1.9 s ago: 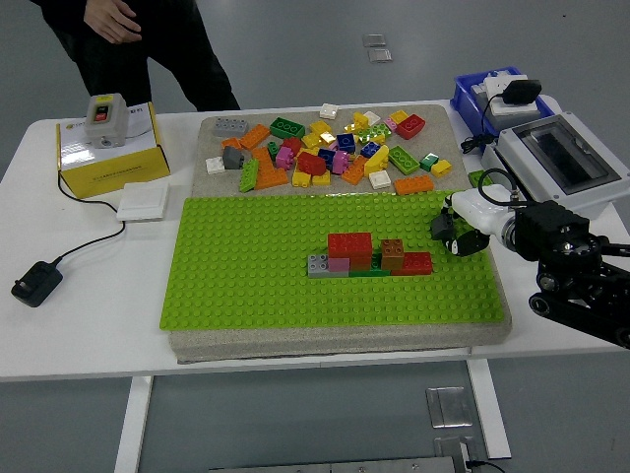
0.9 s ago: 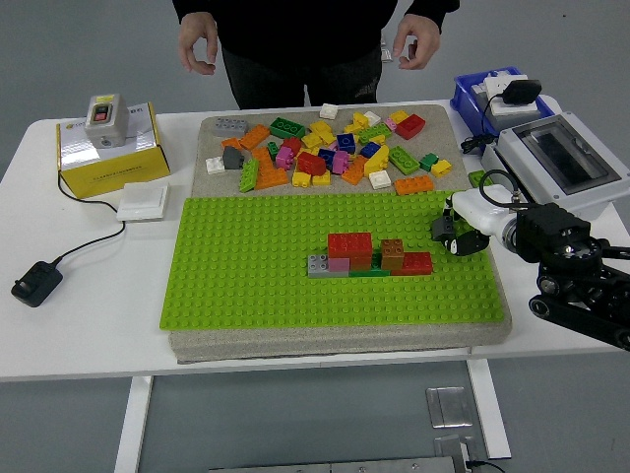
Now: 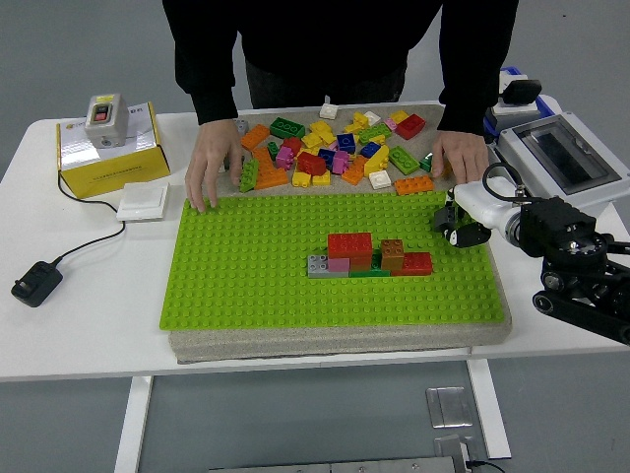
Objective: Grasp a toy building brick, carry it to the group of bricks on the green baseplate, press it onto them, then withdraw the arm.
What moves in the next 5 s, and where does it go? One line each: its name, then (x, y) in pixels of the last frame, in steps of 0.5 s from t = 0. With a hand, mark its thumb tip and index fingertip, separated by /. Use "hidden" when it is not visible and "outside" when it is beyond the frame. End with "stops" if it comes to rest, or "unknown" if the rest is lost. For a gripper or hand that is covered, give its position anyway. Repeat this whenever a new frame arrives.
dark gray sloped brick: (444, 219) (437, 203) (422, 192) (375, 209) (347, 224) (340, 234) (343, 236) (344, 233) (334, 231) (311, 231) (303, 231)
white and black robot hand: (444, 229)/(448, 205) (438, 213)/(442, 190) (422, 202)/(427, 178) (378, 219)/(380, 194) (350, 235)/(350, 208) (344, 244)/(343, 218) (345, 246)/(345, 221) (348, 243)/(348, 218) (337, 241)/(336, 215) (315, 241)/(314, 215) (306, 241)/(305, 215)
human hand on the left: (236, 185)/(214, 206) (242, 193)/(217, 229) (244, 198)/(223, 246) (243, 197)/(232, 249) (243, 198)/(234, 251) (245, 199)/(235, 253) (283, 197)/(299, 242) (244, 187)/(227, 235) (236, 201)/(225, 241) stops
human hand on the right: (435, 176)/(461, 189) (434, 174)/(451, 213) (433, 184)/(444, 231) (433, 192)/(437, 237) (433, 194)/(442, 238) (433, 196)/(443, 237) (433, 196)/(443, 237) (433, 196)/(443, 237) (435, 202)/(451, 237) (438, 216)/(466, 236) (439, 217)/(466, 237)

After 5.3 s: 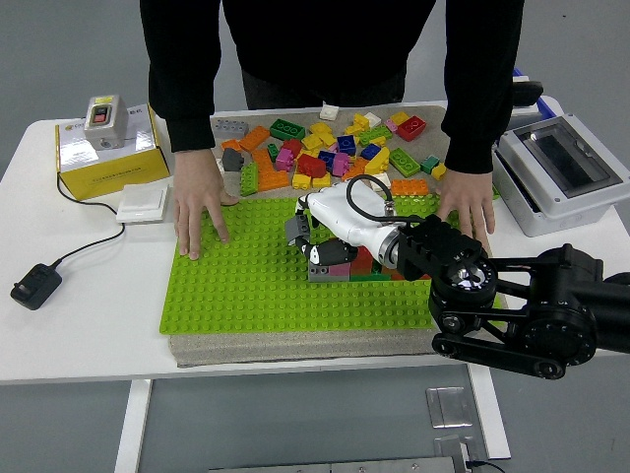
dark gray sloped brick: (297, 231) (317, 223) (336, 226) (341, 234) (340, 238) stops
white and black robot hand: (300, 241)/(299, 215) (320, 234)/(320, 207) (338, 237)/(339, 210) (343, 245)/(344, 219) (343, 249)/(344, 223) stops

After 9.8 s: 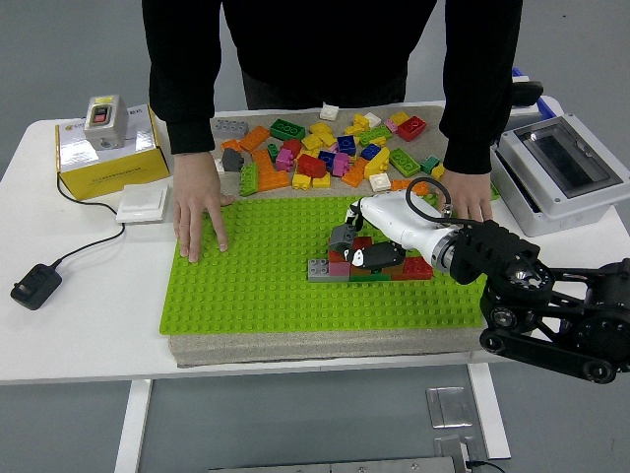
human hand on the right: (439, 218)/(467, 237) (439, 218)/(467, 237) (439, 218)/(467, 237) (438, 216)/(465, 238) (437, 214)/(463, 238) (437, 214)/(463, 238) (437, 213)/(462, 239) (435, 210)/(457, 240) (433, 206)/(448, 243) (430, 202)/(442, 245) (427, 199)/(437, 246)

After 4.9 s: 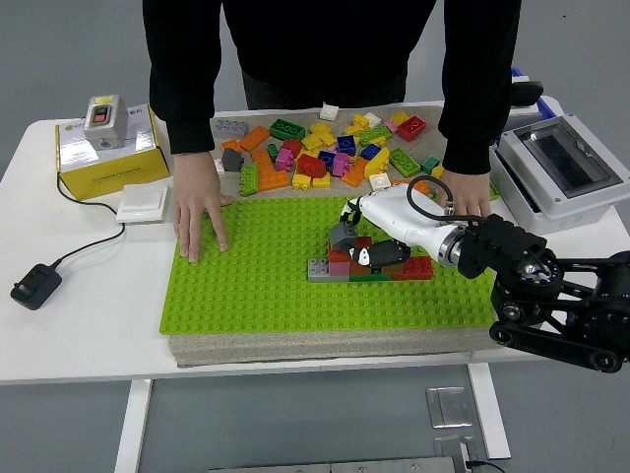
white and black robot hand: (345, 247)/(344, 220) (347, 249)/(342, 222) (346, 249)/(341, 223) (343, 238)/(340, 211) (343, 227)/(339, 201) (348, 229)/(344, 209) (348, 229)/(345, 214) (348, 232)/(344, 223) (348, 234)/(344, 225) stops

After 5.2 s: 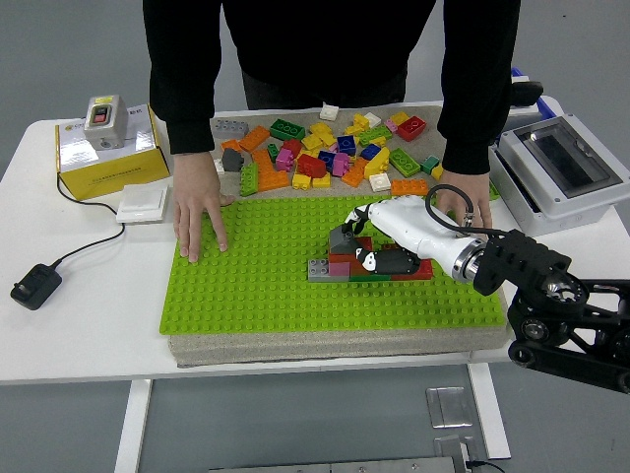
white and black robot hand: (351, 239)/(345, 230) (351, 239)/(345, 230) (350, 242)/(344, 230) (348, 245)/(342, 231) (347, 247)/(341, 233) (346, 248)/(341, 234) (348, 247)/(342, 232) (351, 242)/(344, 228) (363, 219)/(356, 206) (383, 187)/(375, 174) (386, 189)/(382, 171)
human hand on the left: (234, 200)/(223, 250) (234, 200)/(223, 250) (234, 200)/(223, 250) (234, 200)/(223, 250) (234, 200)/(223, 250) (234, 200)/(223, 250) (235, 199)/(225, 250) (205, 136)/(189, 166) outside outside outside
human hand on the right: (425, 199)/(433, 246) (425, 199)/(433, 246) (425, 200)/(433, 246) (425, 201)/(433, 246) (425, 201)/(433, 246) (425, 201)/(433, 246) (425, 201)/(434, 246) (424, 199)/(437, 241) (337, 129)/(348, 157) (194, 13)/(195, 24) outside

